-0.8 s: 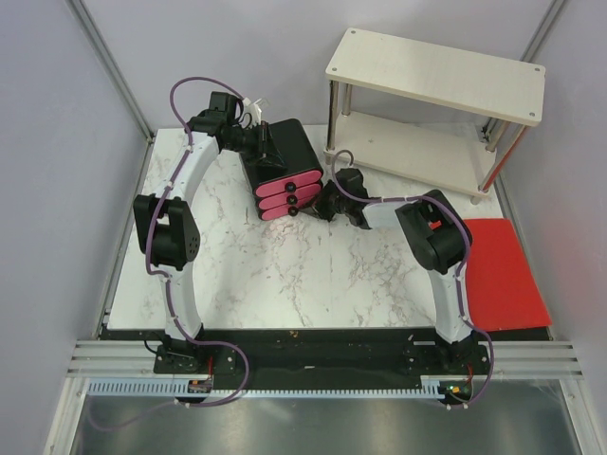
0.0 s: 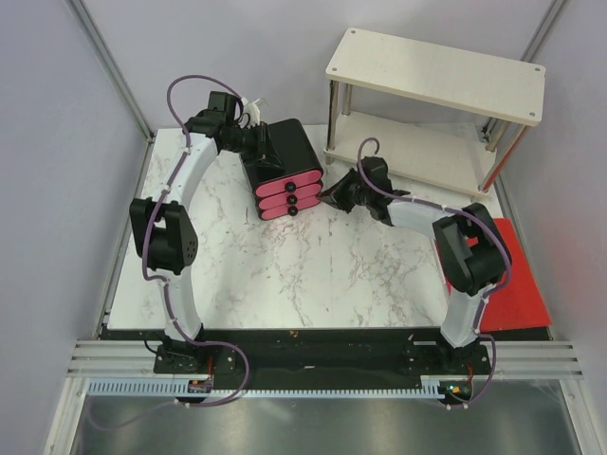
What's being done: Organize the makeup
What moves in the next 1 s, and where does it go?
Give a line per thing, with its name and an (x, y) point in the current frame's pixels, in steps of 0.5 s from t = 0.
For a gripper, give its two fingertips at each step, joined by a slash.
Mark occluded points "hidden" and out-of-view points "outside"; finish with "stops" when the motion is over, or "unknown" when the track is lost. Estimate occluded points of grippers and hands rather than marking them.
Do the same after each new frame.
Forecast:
robot's left gripper: (280, 168)/(282, 168) (262, 167)/(273, 166) (249, 165)/(266, 166)
robot's right gripper: (318, 197)/(318, 197) (342, 184)/(361, 189) (360, 173)/(392, 177)

